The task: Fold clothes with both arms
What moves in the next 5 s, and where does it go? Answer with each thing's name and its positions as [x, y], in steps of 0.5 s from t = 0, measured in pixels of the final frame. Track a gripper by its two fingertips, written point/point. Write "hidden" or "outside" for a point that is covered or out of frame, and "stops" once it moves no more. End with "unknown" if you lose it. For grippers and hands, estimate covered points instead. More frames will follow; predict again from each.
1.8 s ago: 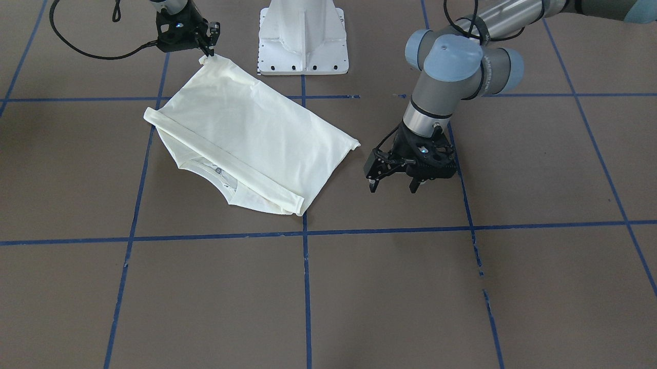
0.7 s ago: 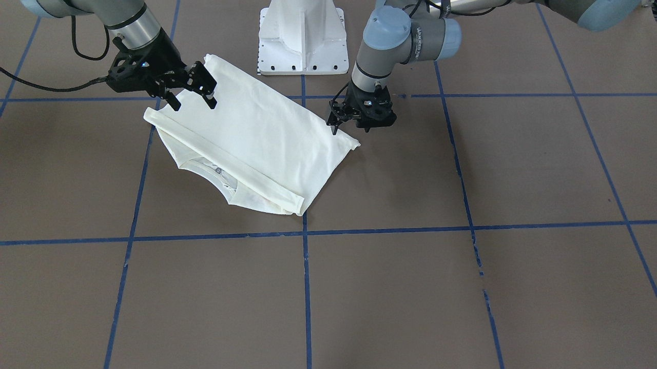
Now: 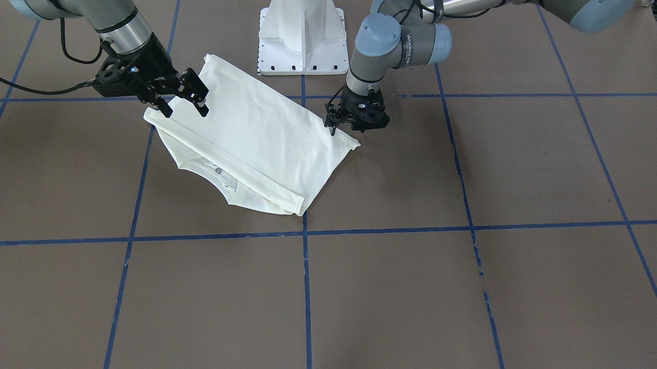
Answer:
white T-shirt: [249, 138] [254, 142] [258, 145] [266, 157] [278, 179] [290, 202] [295, 210] stops
robot's left gripper: [360, 132]/[332, 134] [353, 135]/[334, 137] [343, 144]/[342, 144] [357, 184]/[356, 184] [361, 259]/[361, 259] [359, 287]/[351, 287] [387, 285]/[348, 282] [410, 236]/[370, 232] [418, 211]/[379, 206] stops
robot's right gripper: [205, 115]/[172, 116] [205, 115]/[172, 116] [203, 116]/[170, 117] [201, 118]/[168, 118] [198, 126]/[166, 125] [207, 135]/[174, 133] [222, 139]/[185, 137] [255, 142]/[218, 140] [268, 137]/[234, 134] stops

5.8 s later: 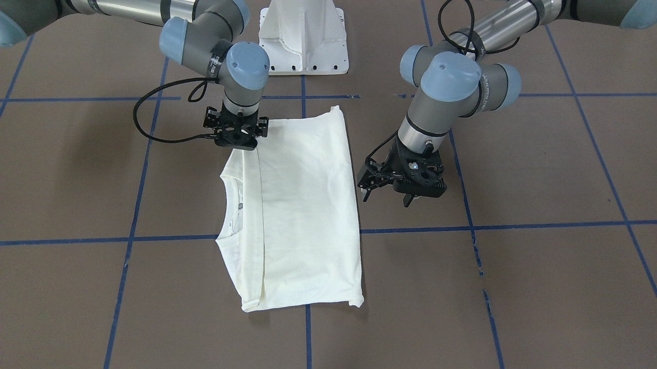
robot's left gripper: [403, 205]/[365, 200] [397, 202]/[359, 197] [388, 198]/[351, 193] [387, 198]/[350, 193] [371, 171]/[337, 171] [355, 114]/[326, 120] [342, 106]/[316, 114] [342, 114]/[320, 122] [341, 117]/[323, 124] [340, 117]/[324, 123] [336, 119]/[328, 122]
robot's right gripper: [251, 139]/[217, 133] [237, 143]/[202, 138] [211, 145]/[175, 140] [220, 153]/[182, 152] [243, 140]/[205, 144] [247, 131]/[209, 133] stops

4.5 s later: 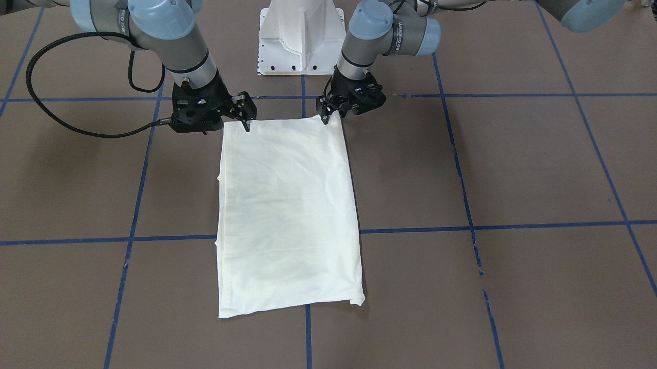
white T-shirt: [288, 214] [289, 213] [289, 211] [289, 210] [289, 210] [289, 210] [289, 210] [289, 210] [289, 210] [289, 210] [292, 197]
robot's left gripper: [340, 117]/[324, 123] [336, 119]/[328, 122] [333, 114]/[332, 115] [335, 111]/[333, 112] [335, 112]/[333, 112] [334, 112]/[333, 113] [334, 113]/[333, 113] [334, 113]/[332, 113] [333, 113]/[332, 113] [333, 112]/[331, 112] [331, 104]/[330, 104]
robot's right gripper: [247, 129]/[208, 132] [247, 129]/[209, 131] [252, 125]/[216, 123] [270, 117]/[241, 106] [265, 125]/[239, 112] [261, 130]/[235, 117] [257, 131]/[232, 117] [255, 130]/[234, 118] [249, 126]/[245, 124] [252, 127]/[251, 126] [251, 118]/[250, 118]

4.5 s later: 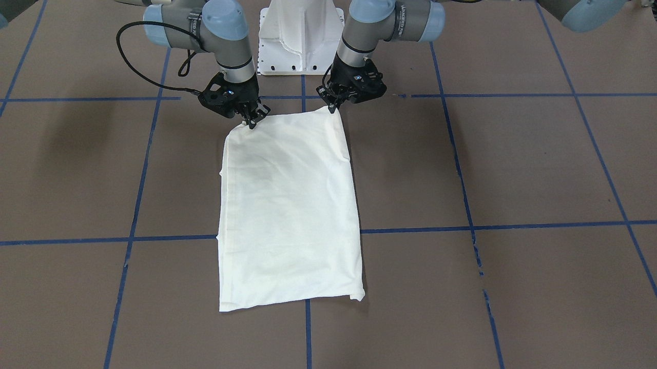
white T-shirt: [289, 210] [292, 197] [295, 184] [297, 197] [299, 218] [301, 229] [300, 233] stops
robot's left gripper: [333, 112]/[331, 112] [331, 103]/[329, 104] [330, 82]/[328, 82] [334, 102]/[332, 103] [349, 184]/[347, 185] [366, 248]/[359, 251] [386, 238]/[355, 244] [378, 217]/[346, 217] [362, 208]/[331, 206] [353, 212]/[323, 209] [347, 199]/[318, 194]
robot's right gripper: [252, 127]/[251, 126] [251, 118]/[250, 117] [257, 98]/[257, 98] [252, 132]/[252, 132] [251, 215]/[251, 214] [248, 259]/[242, 256] [237, 274]/[208, 261] [221, 271]/[184, 257] [218, 269]/[181, 255] [214, 268]/[177, 254] [210, 266]/[173, 253]

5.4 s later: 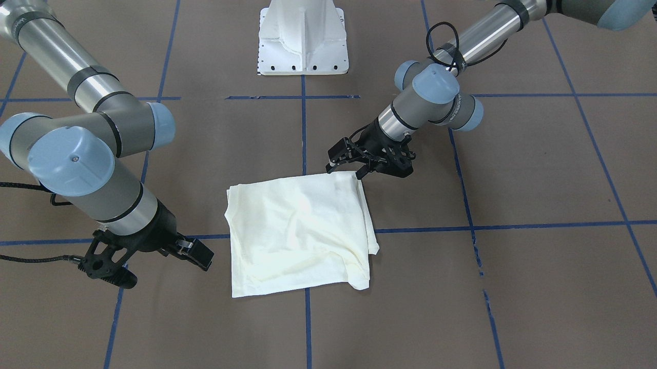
robot's left gripper: [355, 179]/[327, 173] [381, 170]/[353, 162] [523, 198]/[491, 188] outside/[654, 182] outside outside outside outside stops
robot's right gripper: [207, 265]/[170, 252] [179, 262]/[141, 251] [64, 246]/[16, 245] outside outside outside outside outside outside stops

